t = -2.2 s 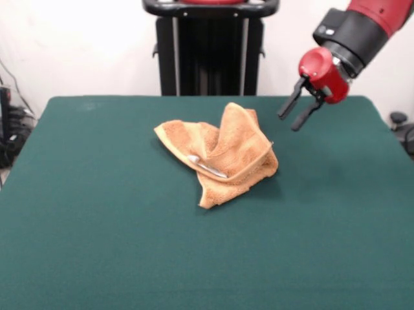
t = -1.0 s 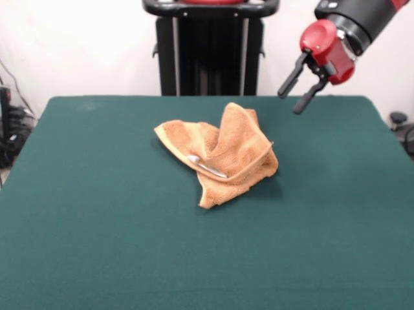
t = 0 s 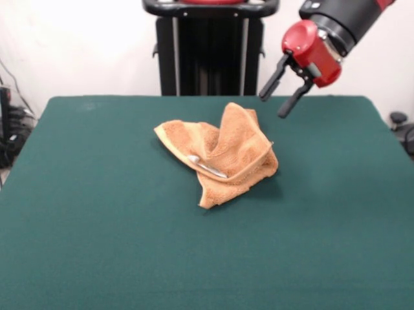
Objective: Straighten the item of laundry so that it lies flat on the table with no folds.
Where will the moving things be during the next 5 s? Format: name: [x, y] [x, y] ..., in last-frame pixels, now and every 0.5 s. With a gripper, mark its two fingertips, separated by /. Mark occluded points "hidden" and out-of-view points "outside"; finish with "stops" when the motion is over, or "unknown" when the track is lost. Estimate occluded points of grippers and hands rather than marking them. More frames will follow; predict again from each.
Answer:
gripper: [285, 114]/[272, 102] [279, 118]/[264, 106] [291, 131]/[275, 120] [294, 136]/[278, 126] [293, 137]/[277, 127] [292, 138]/[276, 129] [292, 142]/[276, 132] [291, 147]/[275, 139] [285, 153]/[269, 146] [280, 153]/[265, 146] [275, 151]/[260, 144]

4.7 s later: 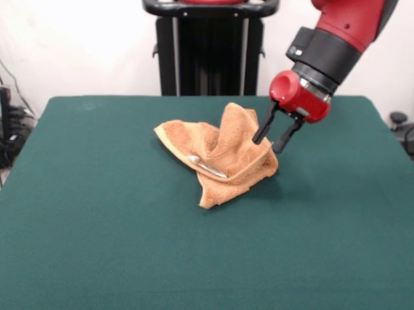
gripper: [278, 151]/[263, 144] [271, 154]/[256, 148] [272, 162]/[256, 158] [273, 162]/[257, 159] [274, 162]/[258, 158] [276, 161]/[260, 158] [273, 160]/[258, 157] [277, 158]/[262, 155] [279, 155]/[271, 153] [273, 153]/[273, 153] [273, 150]/[273, 150]

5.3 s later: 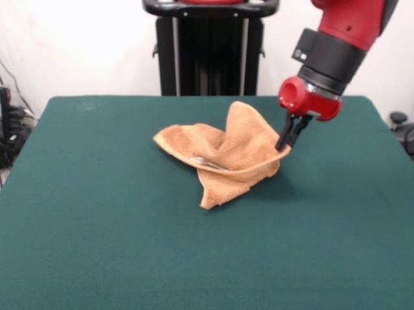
orange towel: [228, 152] [245, 156] [256, 160] [261, 160] [268, 163] [277, 169] [287, 176] [296, 182] [313, 189] [321, 197] [323, 200]
gripper: [284, 150]/[284, 150] [316, 155]/[316, 155] [338, 161]/[338, 161] [349, 163]/[349, 163] [363, 167]/[363, 167] [383, 178]/[383, 178] [387, 187]/[387, 187] [402, 182]/[402, 182] outside outside outside

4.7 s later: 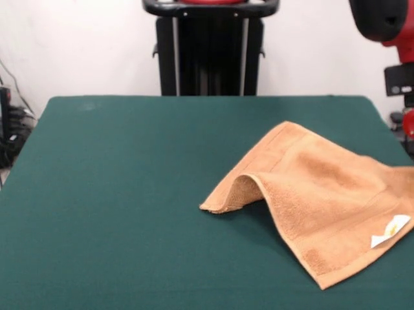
orange towel: [323, 200] [323, 200] [325, 200] [332, 201] [335, 202] [337, 204] stops

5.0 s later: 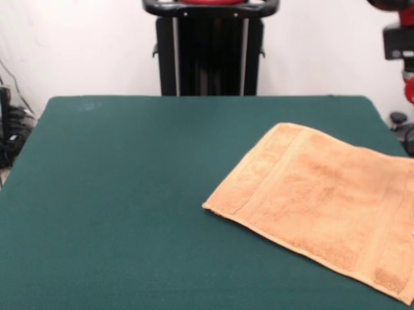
gripper: outside [410, 119]/[403, 127] [386, 111]/[377, 119] [353, 114]/[342, 121] [327, 120]/[315, 127] [329, 121]/[320, 126] [326, 123]/[326, 123] [324, 121]/[324, 121] [305, 125]/[305, 125] [290, 135]/[290, 135] [287, 145]/[287, 146]

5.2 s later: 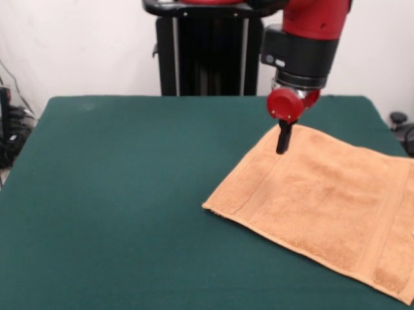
orange towel: [339, 207] [339, 207] [339, 207] [338, 207] [336, 207] [329, 209] [323, 210] [322, 210] [317, 210] [292, 212] [292, 212]
gripper: [287, 149]/[287, 149] [287, 167]/[287, 167] [263, 183]/[263, 183] [243, 182]/[243, 182] [228, 184]/[228, 184] [222, 194]/[222, 194] [216, 201]/[216, 201] [214, 200]/[214, 200] [213, 200]/[213, 200] [172, 208]/[172, 208] [47, 181]/[47, 181]

